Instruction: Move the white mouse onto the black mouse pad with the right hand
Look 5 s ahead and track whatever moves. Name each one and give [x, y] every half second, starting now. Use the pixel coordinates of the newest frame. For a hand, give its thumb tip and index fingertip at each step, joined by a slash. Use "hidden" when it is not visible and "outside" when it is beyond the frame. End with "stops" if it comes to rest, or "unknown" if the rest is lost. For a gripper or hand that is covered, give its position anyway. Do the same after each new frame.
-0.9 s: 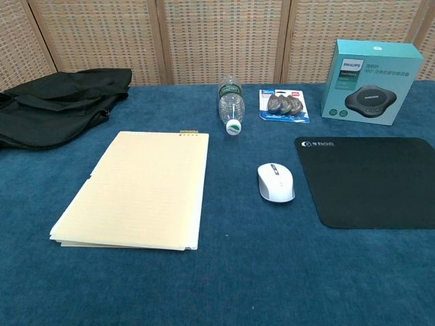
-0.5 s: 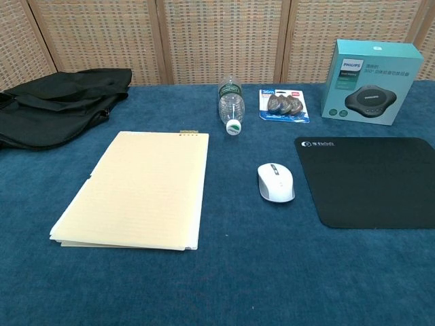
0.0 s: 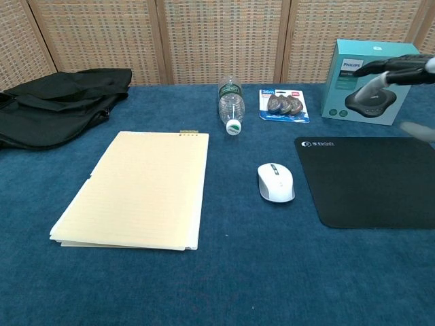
white computer mouse: [276, 183] [276, 183] [276, 183] [279, 183] [292, 185] [297, 185] [297, 185] [295, 184] [305, 178] [343, 170] [384, 171]
five-fingered robot hand: [402, 126]/[356, 99] [303, 142]/[269, 159] [272, 156]/[245, 171] [285, 167]/[262, 174] [325, 157]/[296, 156] [342, 176]/[297, 140] [330, 201]/[276, 151] [317, 201]/[276, 166] [327, 186]/[291, 165] [366, 169]/[320, 161] [405, 160]/[357, 167]

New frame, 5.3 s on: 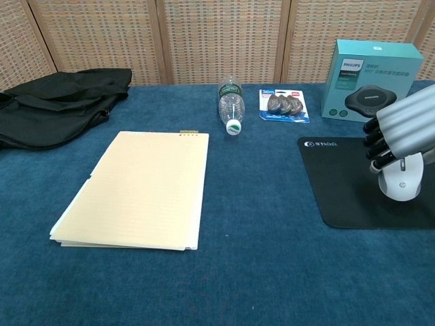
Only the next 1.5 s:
white computer mouse: [401, 173] [392, 177] [369, 177] [369, 177]
five-fingered robot hand: [420, 162]/[374, 170] [411, 163]/[365, 173] [401, 157]/[338, 173] [410, 140]/[343, 152]

